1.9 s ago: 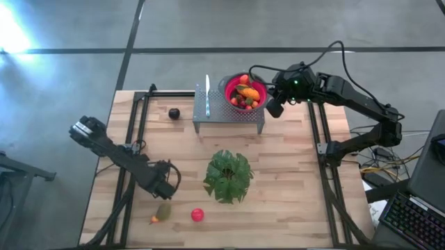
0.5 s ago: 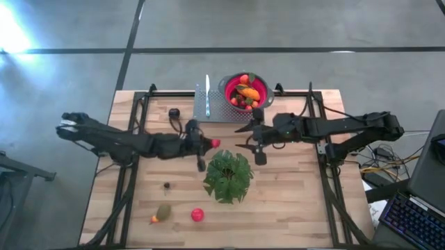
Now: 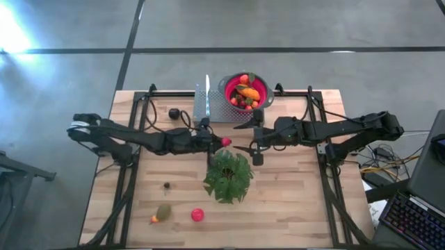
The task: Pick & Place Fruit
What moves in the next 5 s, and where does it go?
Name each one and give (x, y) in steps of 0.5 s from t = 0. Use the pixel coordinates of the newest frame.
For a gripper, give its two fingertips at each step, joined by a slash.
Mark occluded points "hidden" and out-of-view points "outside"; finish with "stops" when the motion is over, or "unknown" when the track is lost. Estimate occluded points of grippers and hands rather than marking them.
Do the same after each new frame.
red fruit: (226, 142) (236, 140) (236, 140) (236, 140) (241, 126) (250, 103) (254, 87) (251, 84) hidden hidden hidden
robot's left gripper: (231, 140)/(231, 140) (241, 139)/(241, 139) (241, 137)/(241, 137) (241, 137)/(241, 137) (240, 134)/(241, 142) (228, 129)/(230, 142) (227, 132)/(229, 144) (226, 133)/(229, 146) (226, 133)/(228, 146) (226, 134)/(228, 146) (209, 139)/(210, 151)
robot's right gripper: (233, 146)/(234, 129) (234, 148)/(234, 131) (234, 145)/(234, 134) (234, 143)/(234, 136) (234, 142)/(234, 135) (244, 108)/(247, 101) (254, 89)/(257, 84) (248, 88)/(251, 83) (244, 92)/(248, 86) (246, 89)/(251, 82) (258, 97)/(263, 88)

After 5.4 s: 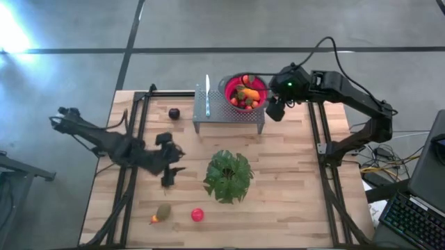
small dark cherry: (167, 185) hidden hidden hidden hidden hidden hidden hidden (202, 149) (202, 145) (212, 146)
robot's left gripper: (185, 154)/(186, 167) (171, 168)/(175, 180) (160, 177)/(168, 186) (163, 181)/(169, 188) (164, 181)/(170, 189) (165, 183)/(169, 188) (168, 177)/(171, 182) (179, 142)/(183, 147) (198, 139)/(200, 145) (204, 142)/(205, 149) (216, 144)/(217, 151)
robot's right gripper: (266, 99)/(272, 90) (269, 97)/(274, 89) (268, 99)/(273, 89) (268, 99)/(274, 90) (268, 99)/(274, 90) (268, 99)/(274, 90) (268, 98)/(273, 90) (265, 100)/(270, 91) (246, 120)/(249, 111) (232, 138)/(233, 128) (228, 151)/(228, 140)

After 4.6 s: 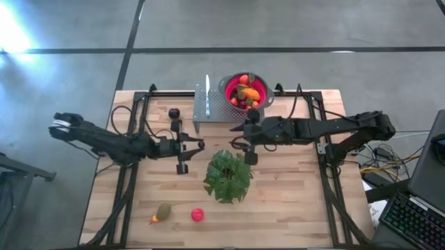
small dark cherry: (202, 144) (214, 147) (227, 149) (227, 148) (227, 148) (231, 142) (245, 113) hidden hidden hidden hidden
robot's left gripper: (204, 140)/(205, 147) (220, 145)/(221, 152) (229, 145)/(230, 152) (229, 144)/(230, 151) (230, 144)/(231, 151) (227, 129)/(231, 142) stops
robot's right gripper: (230, 141)/(231, 130) (228, 152)/(229, 141) (229, 158)/(228, 148) (227, 155)/(227, 148) (227, 148)/(227, 148) (229, 148)/(229, 148) (242, 110)/(242, 110) (253, 88)/(253, 88) (250, 92)/(250, 92) stops

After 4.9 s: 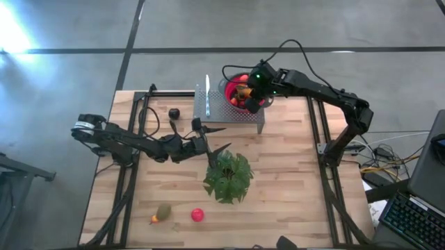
robot's left gripper: (226, 128)/(231, 142) (219, 126)/(224, 139) (186, 110)/(193, 122) (174, 116)/(182, 126) (166, 104)/(175, 110) (166, 110)/(176, 118) (170, 107)/(180, 115) (170, 108)/(180, 116) (170, 109)/(180, 116) (168, 107)/(177, 113) (163, 108)/(171, 115)
robot's right gripper: (250, 95)/(251, 94) (255, 91)/(259, 85) (272, 88)/(278, 80) (275, 89)/(283, 80) (275, 90)/(283, 80) (275, 90)/(283, 81) (275, 92)/(284, 81) (275, 94)/(284, 83) (276, 93)/(283, 84) (276, 94)/(282, 87) (276, 95)/(282, 88)

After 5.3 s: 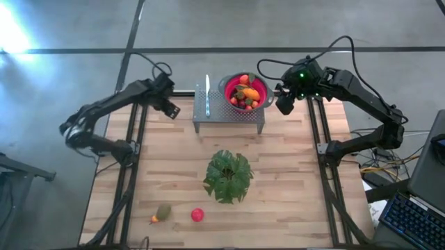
dark purple plum: (169, 107) (184, 112) (198, 125) (212, 134) (228, 137) (245, 139) (254, 141) (254, 142) (254, 142) (254, 142) (254, 129)
robot's left gripper: (162, 104)/(171, 110) (181, 107)/(186, 114) (200, 123)/(201, 132) (216, 132)/(213, 142) (231, 135)/(228, 144) (248, 136)/(245, 145) (258, 138)/(254, 146) (258, 139)/(254, 148) (258, 139)/(254, 148) (257, 141)/(249, 155) (238, 124)/(237, 141)
robot's right gripper: (276, 95)/(282, 88) (265, 106)/(270, 95) (258, 139)/(261, 123) (253, 151)/(257, 131) (249, 152)/(252, 131) (249, 152)/(252, 131) (249, 153)/(252, 132) (249, 151)/(251, 133) (249, 150)/(251, 134) (249, 150)/(251, 134) (248, 133)/(253, 118)

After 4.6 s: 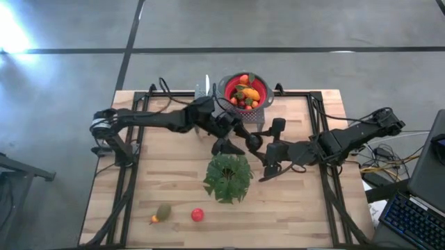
dark purple plum: (254, 142) (254, 124) (253, 106) (253, 88) (254, 90) (255, 93) (256, 96) stops
robot's left gripper: (252, 140)/(244, 154) (231, 123)/(232, 140) (212, 119)/(213, 137) (209, 126)/(209, 143) (210, 127)/(210, 144) (210, 127)/(210, 144) (210, 128)/(210, 145) (198, 143)/(196, 160) (172, 164)/(176, 181) (166, 182)/(174, 197) (167, 193)/(179, 206)
robot's right gripper: (249, 149)/(251, 133) (246, 126)/(251, 111) (249, 94)/(254, 82) (246, 91)/(252, 81) (248, 91)/(254, 82) (249, 90)/(258, 78) (245, 91)/(253, 77) (253, 115)/(259, 98) (261, 123)/(267, 106) (262, 121)/(269, 104) (266, 122)/(271, 104)

